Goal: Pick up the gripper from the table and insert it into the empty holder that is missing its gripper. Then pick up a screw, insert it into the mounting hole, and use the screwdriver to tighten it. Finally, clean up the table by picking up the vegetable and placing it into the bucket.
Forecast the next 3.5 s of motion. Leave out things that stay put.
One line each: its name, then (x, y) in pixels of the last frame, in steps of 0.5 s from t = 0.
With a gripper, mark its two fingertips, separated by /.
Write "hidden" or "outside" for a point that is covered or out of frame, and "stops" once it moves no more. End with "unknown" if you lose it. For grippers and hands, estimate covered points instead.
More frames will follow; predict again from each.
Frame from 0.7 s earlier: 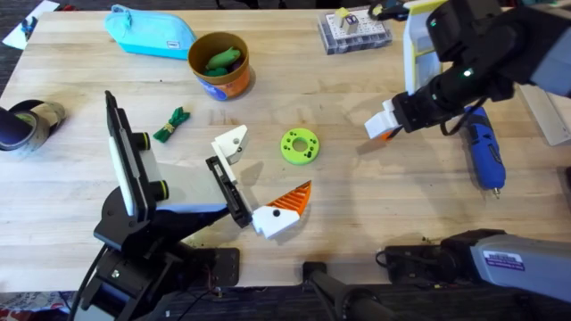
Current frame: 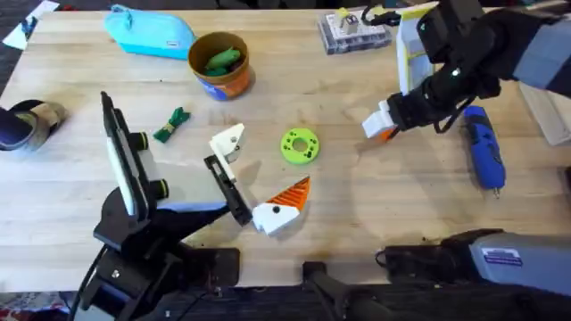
orange gripper finger piece: (384, 133) (382, 114) (381, 96) (337, 93) (277, 126) (257, 136) (248, 134) (240, 132)
left gripper: (310, 177)/(243, 124) (309, 177)/(243, 124) (309, 177)/(243, 124) (309, 177)/(243, 124) (308, 174)/(241, 123) (306, 170)/(237, 121) (303, 165)/(233, 120) (299, 159)/(228, 118)
right gripper: (381, 135)/(385, 139) (379, 116)/(383, 121) (378, 97)/(381, 102) (333, 95)/(336, 101) (274, 130)/(278, 136) (254, 142)/(258, 147) (245, 140)/(249, 145) (236, 137)/(241, 142)

